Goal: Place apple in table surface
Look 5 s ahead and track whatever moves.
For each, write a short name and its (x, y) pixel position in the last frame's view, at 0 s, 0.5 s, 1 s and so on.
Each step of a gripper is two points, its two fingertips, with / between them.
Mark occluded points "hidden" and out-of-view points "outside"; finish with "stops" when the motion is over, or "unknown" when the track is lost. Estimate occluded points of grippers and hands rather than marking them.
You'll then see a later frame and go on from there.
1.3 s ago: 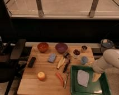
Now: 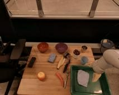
red-yellow apple: (41, 76) (41, 76) (41, 76) (41, 76) (41, 76) (41, 76) (41, 76) (41, 76) (41, 76) (42, 75) (44, 72)
robot's right gripper: (92, 81)/(86, 66) (92, 81)/(86, 66) (92, 81)/(86, 66) (87, 80)/(78, 66) (73, 81)/(63, 68) (73, 81)/(63, 67) (64, 78)/(53, 67) (51, 78)/(41, 68) (45, 80)/(35, 70) (43, 80)/(36, 73) (44, 76)/(42, 74)

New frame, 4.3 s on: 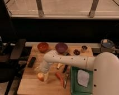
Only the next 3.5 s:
red-yellow apple: (41, 76) (43, 73) (46, 69) (48, 63) (48, 64) (46, 69) (44, 74) (45, 75)
robot's right gripper: (44, 80)/(35, 71) (43, 79)/(39, 75) (46, 71)/(45, 70) (49, 63)/(48, 62) (48, 64)/(47, 63) (46, 71)/(45, 71) (44, 75)/(43, 75) (46, 79)/(42, 73)

